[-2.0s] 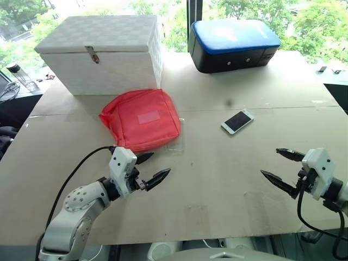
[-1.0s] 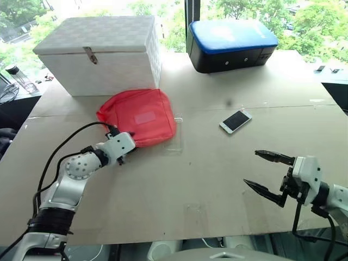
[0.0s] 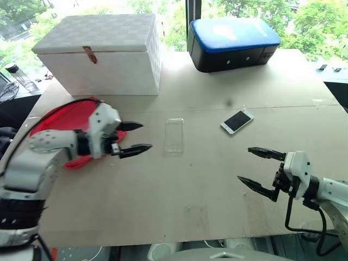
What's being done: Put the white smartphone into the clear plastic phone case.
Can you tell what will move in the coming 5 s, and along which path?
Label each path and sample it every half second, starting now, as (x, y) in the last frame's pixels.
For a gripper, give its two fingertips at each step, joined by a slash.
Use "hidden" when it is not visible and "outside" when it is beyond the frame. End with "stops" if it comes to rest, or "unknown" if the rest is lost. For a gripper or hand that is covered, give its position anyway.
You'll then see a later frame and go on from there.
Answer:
red fabric pouch: (77, 132) (77, 132) (80, 130) (80, 130) (79, 130) (76, 132) (74, 133) (73, 134) (67, 138) (68, 137) (70, 136)
clear plastic phone case: (175, 136) (175, 136) (176, 136) (180, 138) (179, 139) (180, 136) (188, 148) (186, 148) stops
white smartphone: (238, 121) (238, 121) (239, 121) (239, 121) (239, 121) (236, 121) (235, 121) (235, 120) (230, 119) (236, 121) (243, 122)
left gripper: (144, 126)/(153, 146) (170, 139)/(170, 151) (181, 147)/(183, 150) (186, 140)/(186, 146) (179, 135)/(177, 147) (177, 141)/(178, 145) (188, 152)/(191, 160) (181, 127)/(194, 142) (180, 129)/(194, 145) (179, 130)/(193, 146) (181, 132)/(195, 148)
right gripper: (248, 149)/(237, 176) (252, 154)/(239, 182) (252, 156)/(239, 184) (250, 156)/(237, 183) (251, 158)/(237, 185) (251, 159)/(236, 184) (247, 150)/(231, 167) (229, 116)/(223, 122) (225, 115)/(223, 125) (230, 114)/(229, 127) (235, 113)/(237, 131)

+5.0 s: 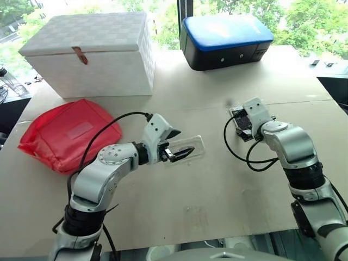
clear plastic phone case: (185, 149) (184, 149) (183, 149) (181, 150) (187, 150) (192, 151) (191, 153) stops
white smartphone: (243, 122) (243, 121) (231, 120) (202, 117) (191, 140) (192, 146) (199, 144) (201, 147) (198, 148) (198, 148) (197, 145)
left gripper: (181, 132)/(195, 148) (183, 123)/(198, 142) (176, 123)/(191, 142) (155, 128)/(173, 144) (140, 149)/(156, 166) (135, 156)/(152, 172) (135, 157)/(152, 174) (139, 160)/(154, 178) (140, 159)/(156, 176) (142, 160)/(158, 176) (145, 154)/(160, 172)
right gripper: (235, 113)/(237, 131) (237, 116)/(233, 128) (230, 116)/(223, 126) (207, 112)/(200, 128) (193, 130)/(193, 150) (192, 134)/(197, 155) (198, 132)/(205, 152) (200, 135)/(208, 156) (198, 136)/(207, 156) (197, 136)/(207, 155) (203, 133)/(209, 148)

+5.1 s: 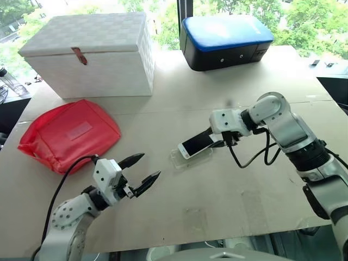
white smartphone: (197, 144) (198, 144) (201, 145) (202, 149) (201, 150) (202, 153) (202, 154) (202, 154) (201, 154) (203, 155) (205, 154)
left gripper: (145, 153)/(161, 171) (148, 153)/(163, 171) (148, 156)/(164, 173) (149, 154)/(164, 172) (149, 152)/(165, 171) (149, 152)/(164, 171) (151, 153)/(165, 171) (151, 155)/(165, 173) (150, 155)/(164, 173) (157, 159)/(166, 171) (169, 166)/(170, 168)
right gripper: (204, 132)/(210, 147) (184, 137)/(187, 140) (188, 142)/(191, 148) (195, 135)/(197, 137) (206, 130)/(207, 133) (209, 135)/(210, 138) (203, 143)/(204, 145) (190, 155)/(191, 157) (189, 153)/(190, 156) (204, 141)/(205, 144) (228, 143)/(228, 145)

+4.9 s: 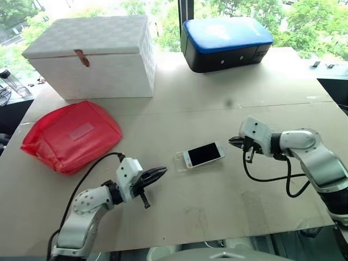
red fabric pouch: (72, 137) (75, 135) (79, 133) (73, 136) (73, 136) (74, 136) (78, 138) (80, 139) stops
white smartphone: (204, 154) (204, 155) (198, 156) (195, 158) (196, 158) (196, 159) (195, 159) (195, 161) stops
left gripper: (166, 167)/(167, 170) (174, 163)/(175, 165) (178, 160)/(179, 162) (182, 155)/(182, 157) (189, 153)/(189, 156) (193, 155)/(193, 158) (192, 158)/(192, 161) (194, 161)/(194, 164) stops
right gripper: (228, 140)/(229, 142) (224, 149)/(225, 152) (218, 155)/(219, 158) (215, 157)/(216, 160) (225, 149)/(226, 152) (208, 151)/(208, 154) (208, 152)/(208, 155) (206, 154)/(207, 156) (206, 154)/(207, 157) (204, 156)/(205, 159) (204, 159)/(205, 162)

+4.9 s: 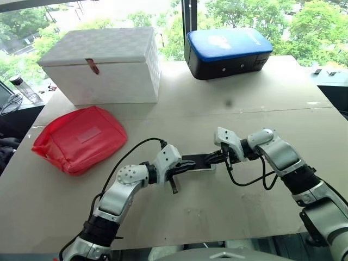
left gripper: (195, 162)/(195, 165) (197, 159)/(197, 162) (197, 159)/(197, 162) (197, 159)/(197, 162) (197, 159)/(197, 162) (197, 160)/(197, 162) (197, 160)/(197, 163) (196, 159)/(196, 162) (198, 156)/(198, 159) (199, 156)/(199, 159) (199, 161)/(199, 164)
right gripper: (204, 159)/(205, 162) (207, 161)/(208, 163) (209, 162)/(210, 165) (213, 163)/(214, 166) (213, 164)/(214, 167) (213, 165)/(214, 168) (213, 167)/(214, 169) (212, 174)/(213, 177) (210, 175)/(212, 178) (212, 171)/(213, 174) (215, 166)/(216, 169)

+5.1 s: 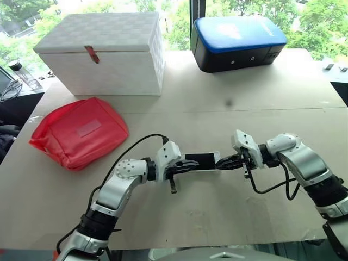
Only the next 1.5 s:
left gripper: (199, 162)/(199, 165) (198, 163)/(198, 166) (195, 161)/(196, 163) (184, 132)/(186, 134)
right gripper: (215, 165)/(216, 167) (214, 165)/(215, 168) (213, 162)/(214, 165) (209, 138)/(209, 140)

